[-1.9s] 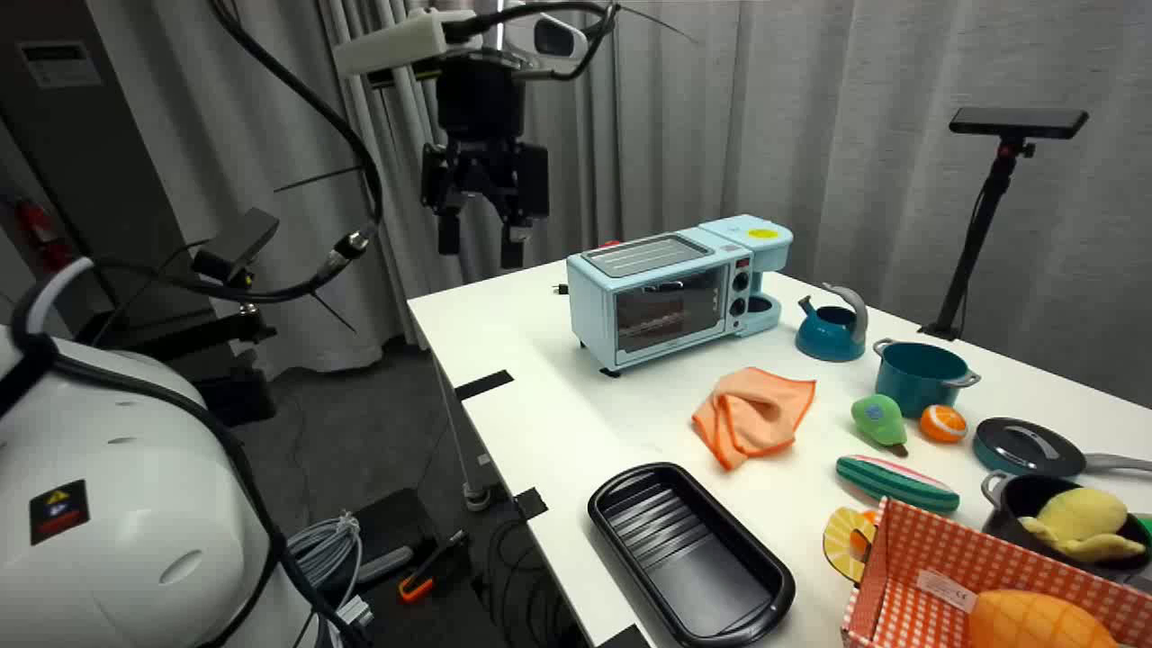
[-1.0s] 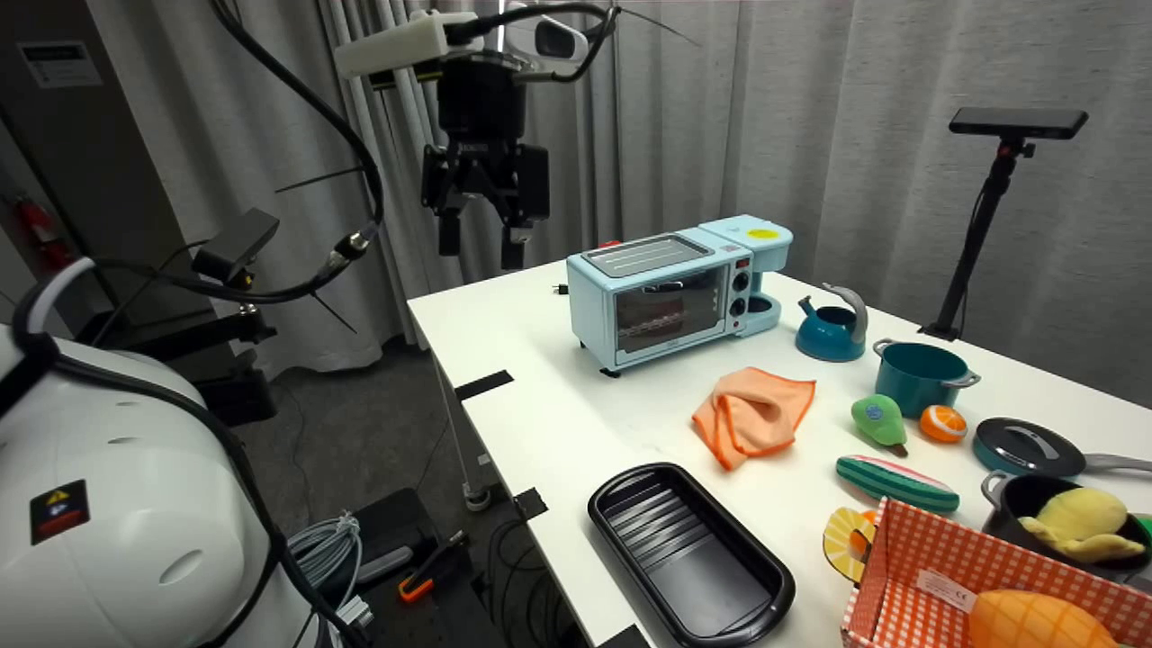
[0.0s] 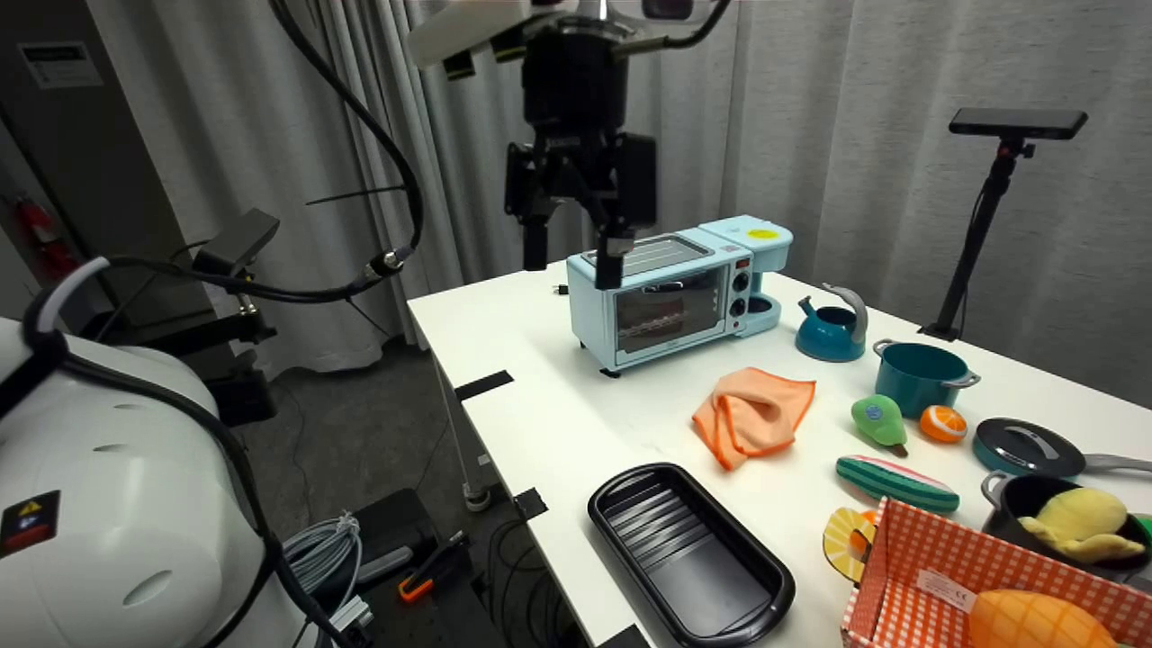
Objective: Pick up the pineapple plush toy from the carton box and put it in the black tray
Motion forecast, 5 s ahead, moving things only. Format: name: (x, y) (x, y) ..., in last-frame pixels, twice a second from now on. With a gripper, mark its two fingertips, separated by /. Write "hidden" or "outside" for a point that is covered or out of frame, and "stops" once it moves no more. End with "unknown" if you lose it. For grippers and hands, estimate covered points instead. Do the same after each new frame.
black robot gripper: (535, 268)/(608, 288) (715, 286)/(827, 328) (868, 303)/(1011, 364) (895, 318)/(1031, 384) (924, 348)/(1048, 419) (961, 419)/(1056, 499) (992, 513)/(1064, 590) (1004, 562)/(1064, 641) (1015, 578)/(1083, 646) (1049, 548)/(1137, 628) (1033, 572)/(1134, 639)

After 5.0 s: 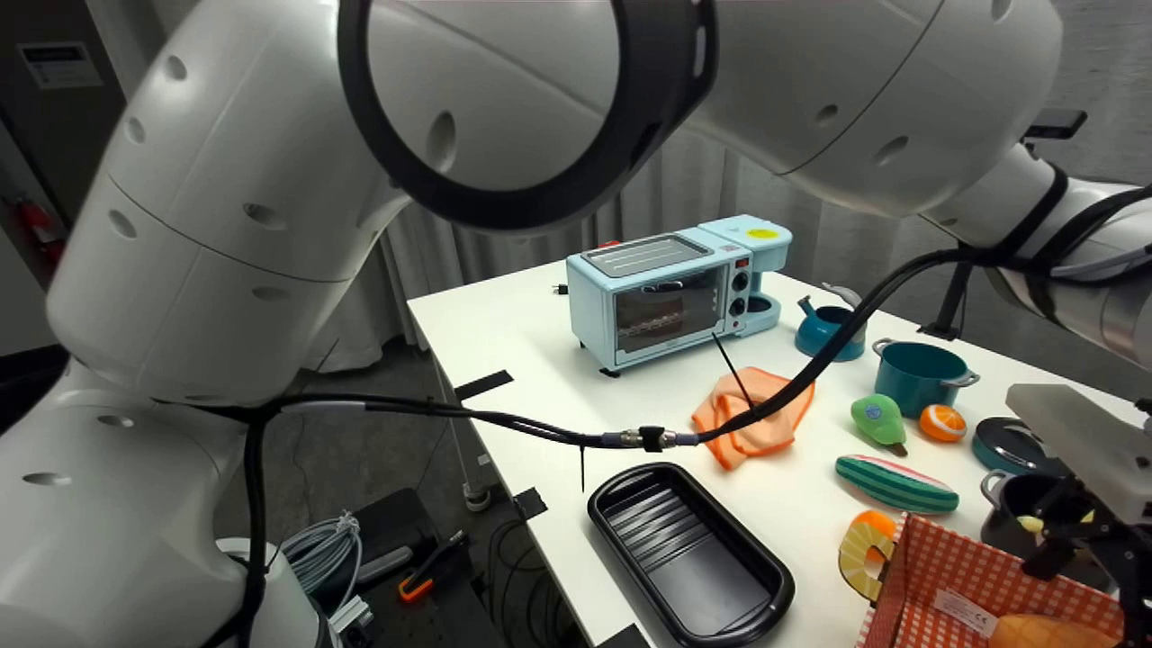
pineapple plush toy: (1066, 644) (1062, 641) (1070, 644) (1088, 646) (1112, 626) (1148, 546) (1111, 419) (971, 365) (866, 388) (799, 436) (733, 484)
yellow pineapple slice toy: (871, 562) (875, 548) (881, 545) (891, 560) stops
black robot gripper: (1033, 572)/(1134, 639) (1030, 604)/(1127, 646) (1040, 617)/(1123, 646) (1077, 636)/(1131, 646) (1111, 646)/(1150, 646) outside (1089, 346)/(1109, 380) (951, 333)/(963, 362) (842, 360)/(854, 387) (775, 409)/(791, 436) (707, 458)/(728, 485)

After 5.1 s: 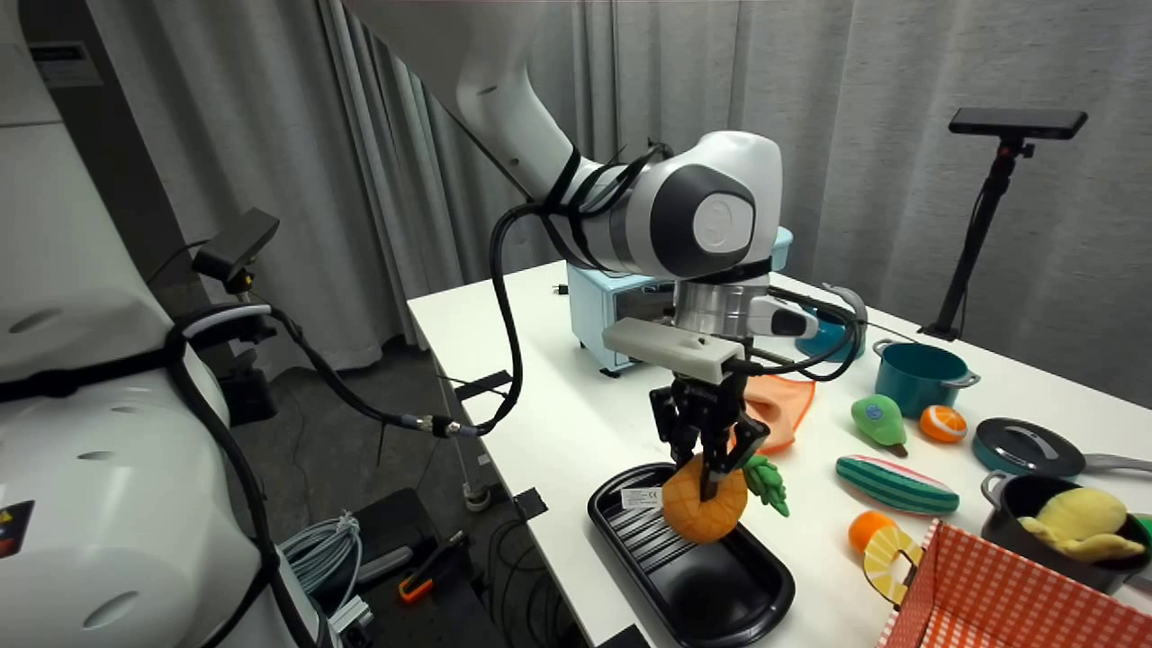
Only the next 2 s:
pineapple plush toy: (715, 497) (709, 552) stops
black robot gripper: (689, 472)/(711, 499) (687, 453)/(751, 481) (735, 403)/(820, 432) (828, 358)/(931, 393) (900, 333)/(1017, 380)

